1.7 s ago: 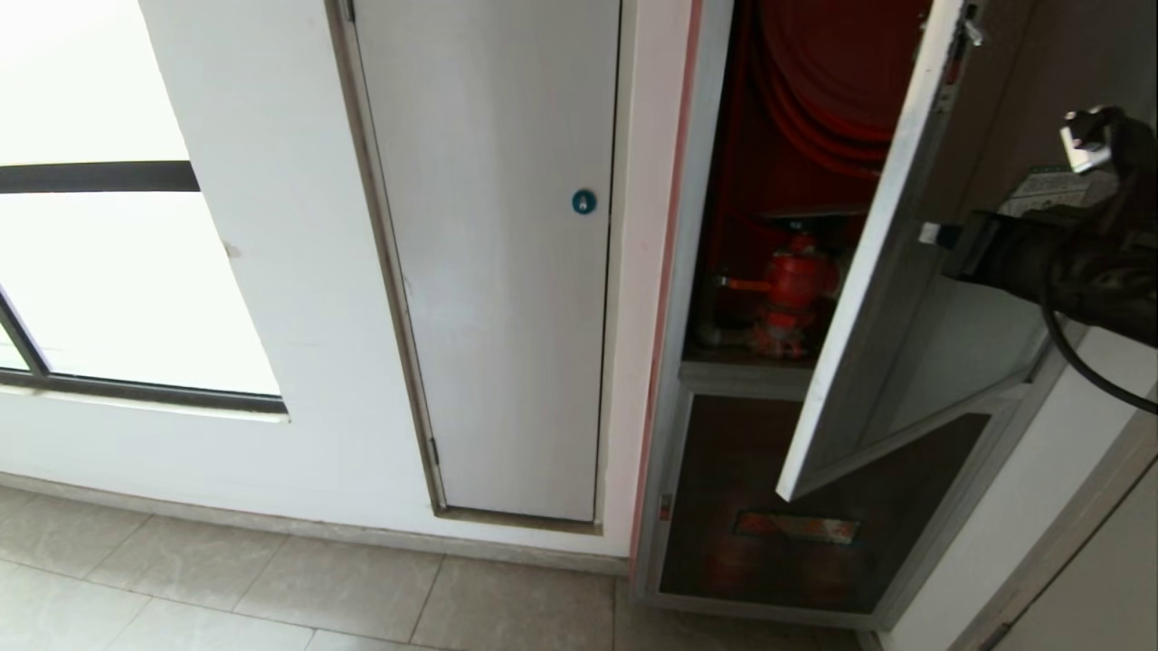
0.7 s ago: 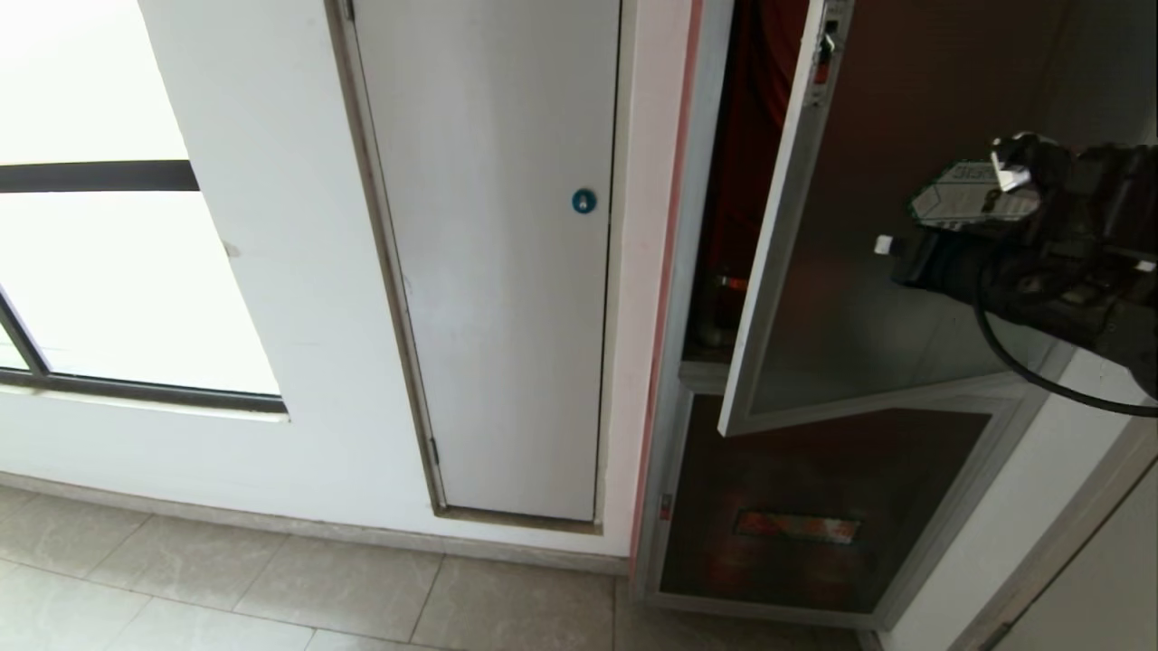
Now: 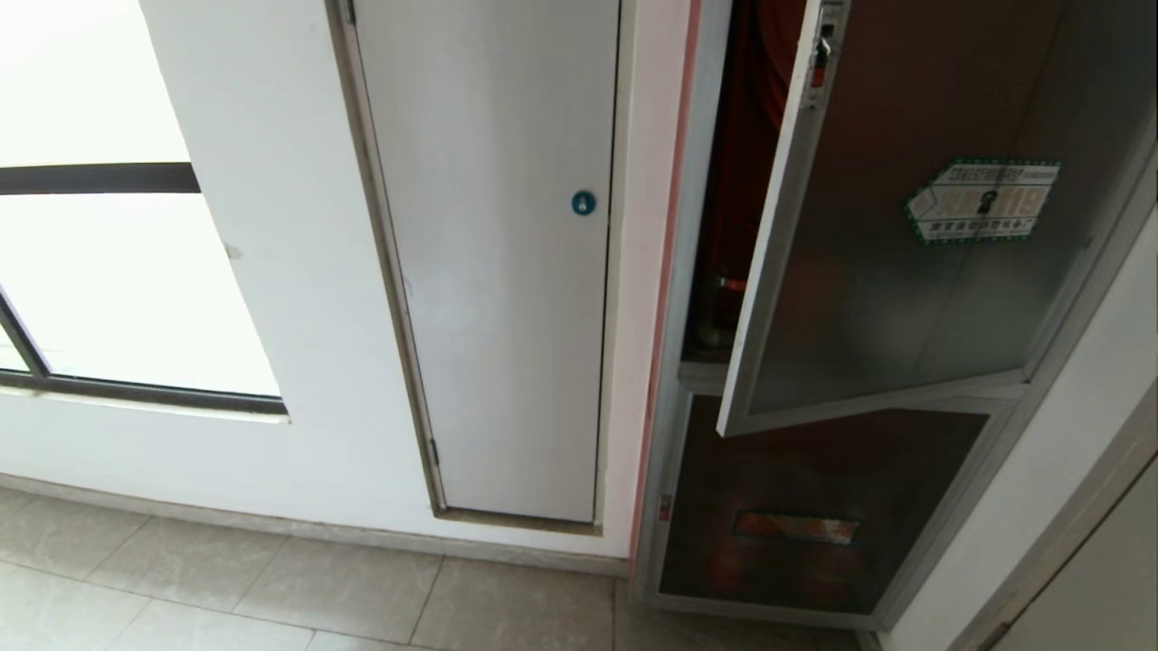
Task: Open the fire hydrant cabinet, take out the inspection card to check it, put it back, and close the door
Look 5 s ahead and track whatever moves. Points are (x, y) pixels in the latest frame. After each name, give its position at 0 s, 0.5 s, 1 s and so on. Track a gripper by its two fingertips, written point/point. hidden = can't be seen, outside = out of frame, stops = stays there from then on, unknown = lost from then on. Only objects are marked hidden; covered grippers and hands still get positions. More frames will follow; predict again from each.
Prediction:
glass cabinet door with aluminium frame: (941, 203) (941, 203) (941, 203) (941, 203) (941, 203) (941, 203) (966, 217) (998, 256) (1034, 379) (1069, 508) (1077, 533)

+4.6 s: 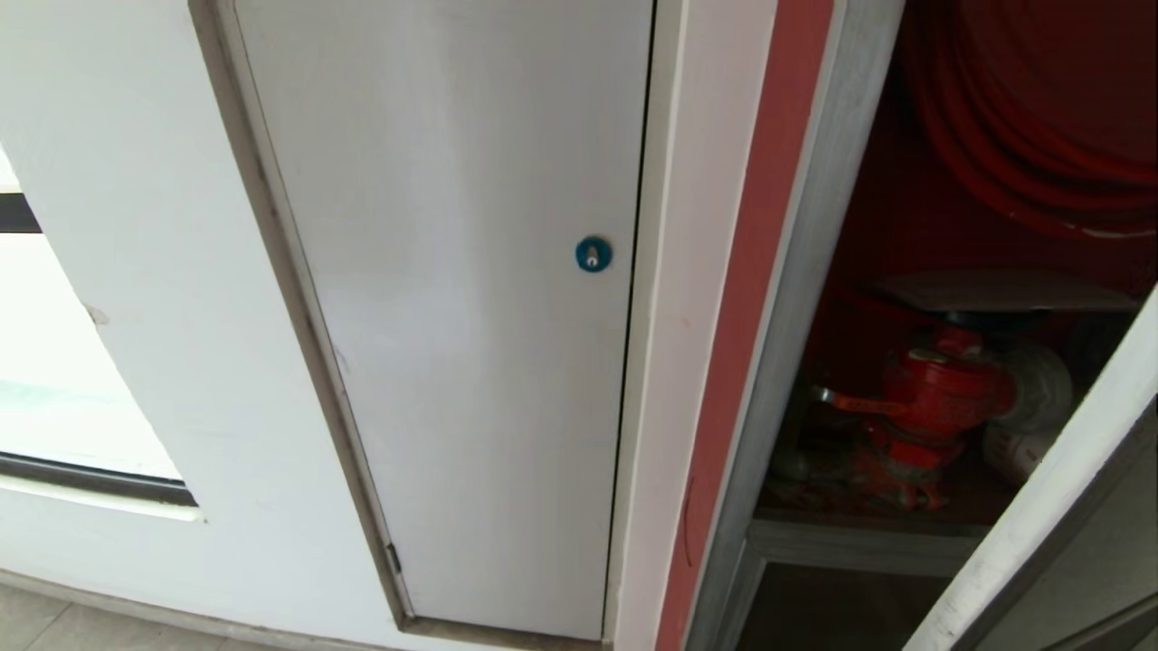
glass cabinet door with aluminium frame: (1077, 533) (1077, 533) (1077, 533) (1077, 533) (1077, 533) (1073, 520) (1053, 453) (1026, 366) (1006, 325) (998, 310) (990, 295)
black gripper with white-taped fingertips: outside outside outside outside outside outside (1060, 389)/(1055, 409) (1017, 347)/(1011, 365) (934, 288)/(930, 304) (898, 270)/(895, 285) (863, 253)/(859, 266)

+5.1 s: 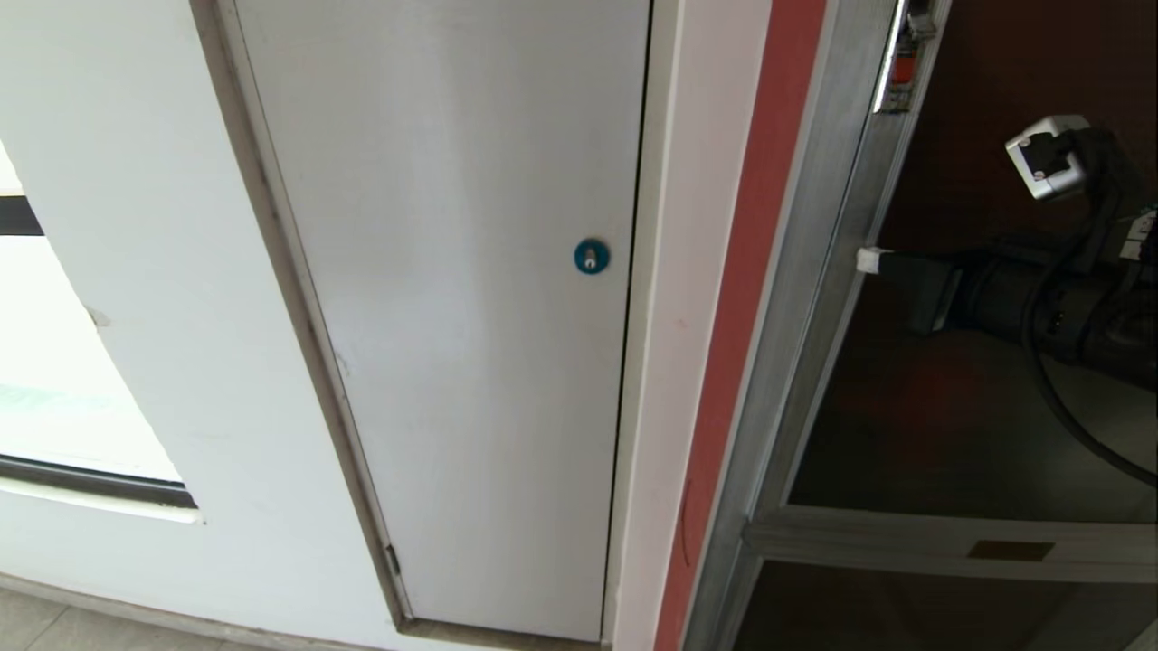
black gripper with white-taped fingertips: (861, 253)/(858, 266) (865, 253)/(862, 266) (888, 253)/(886, 267) (927, 203)/(923, 218) (982, 58)/(978, 70) (968, 0)/(967, 1) (948, 4)/(945, 17) (939, 25)/(934, 43) outside outside outside

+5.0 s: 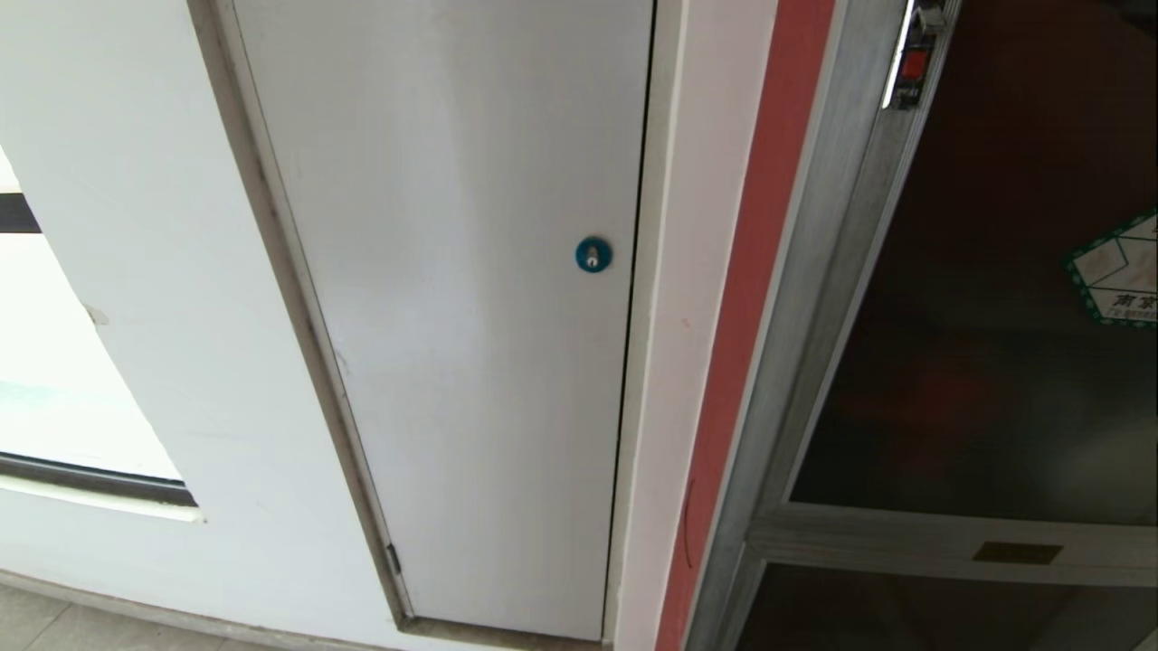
black gripper with white-taped fingertips: outside outside outside (919, 14)/(918, 31) (921, 27)/(920, 44) (922, 39)/(920, 55) (919, 44)/(918, 61) (912, 30)/(912, 45) (914, 45)/(912, 59) stops

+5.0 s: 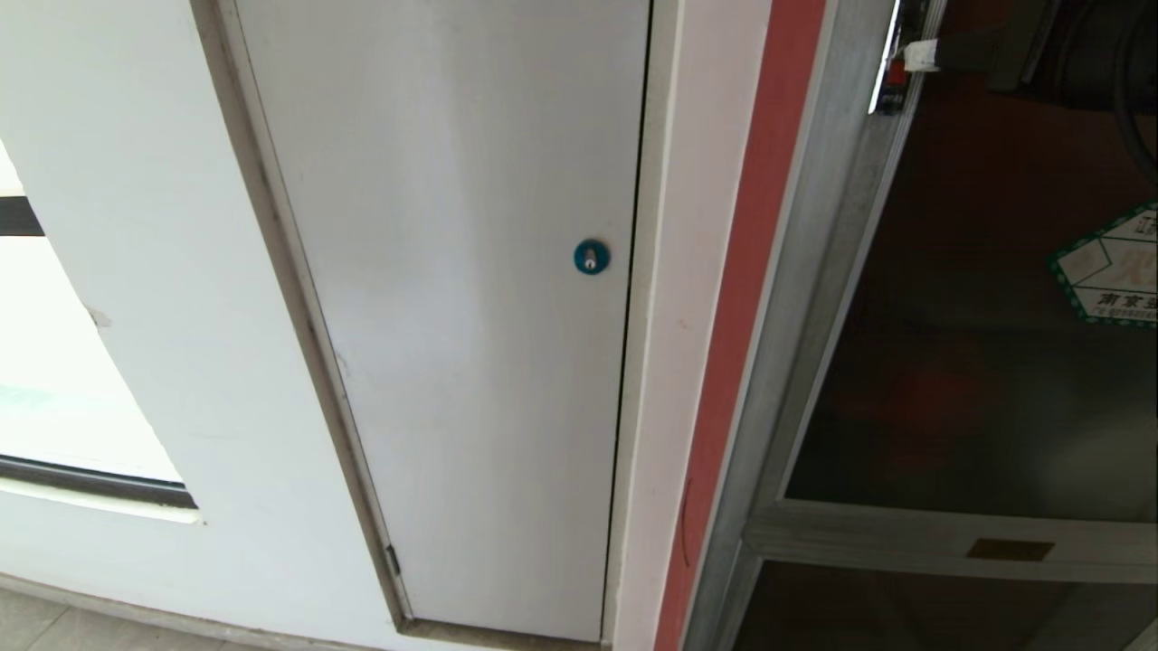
black gripper with white-taped fingertips: (908, 49)/(906, 65) (918, 45)/(917, 62) (930, 48)/(928, 65) (962, 45)/(959, 63) outside outside (966, 25)/(964, 43) (939, 93)/(937, 109) (908, 123)/(906, 138) (896, 121)/(894, 136) (906, 115)/(904, 130)

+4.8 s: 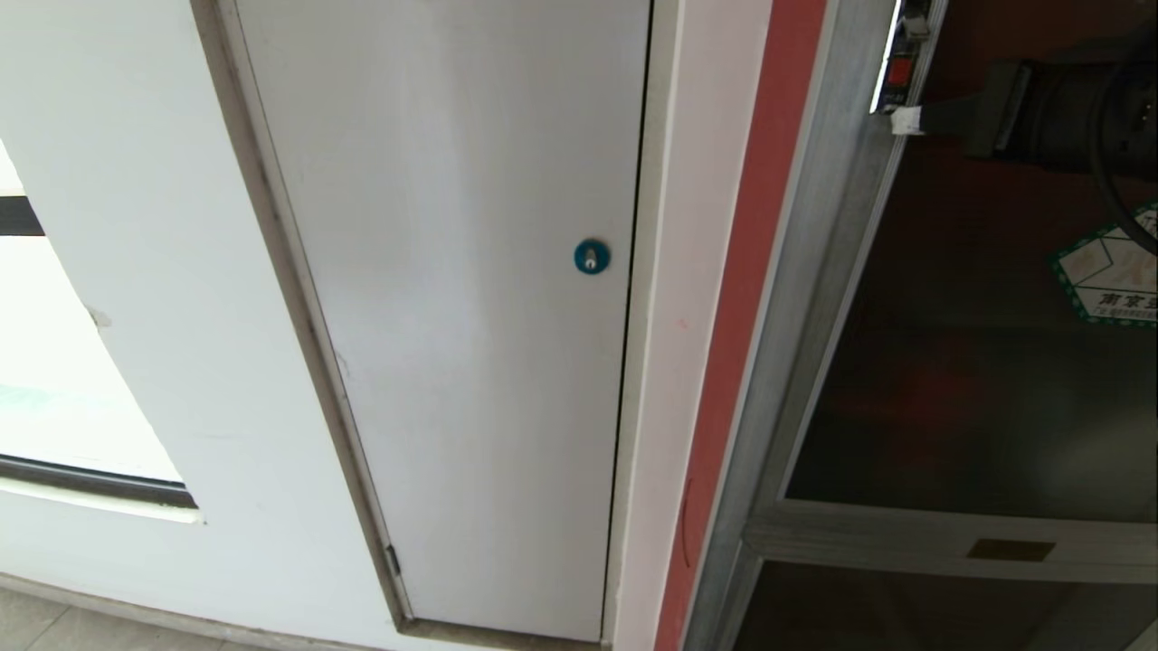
black gripper with white-taped fingertips: (894, 114)/(892, 128) (924, 115)/(922, 131) (985, 51)/(983, 69) (1005, 9)/(1002, 19) (979, 0)/(977, 0) (944, 2)/(942, 9) (925, 6)/(924, 23) (916, 17)/(914, 35) (909, 26)/(907, 43) (905, 29)/(904, 45) (917, 37)/(915, 53)

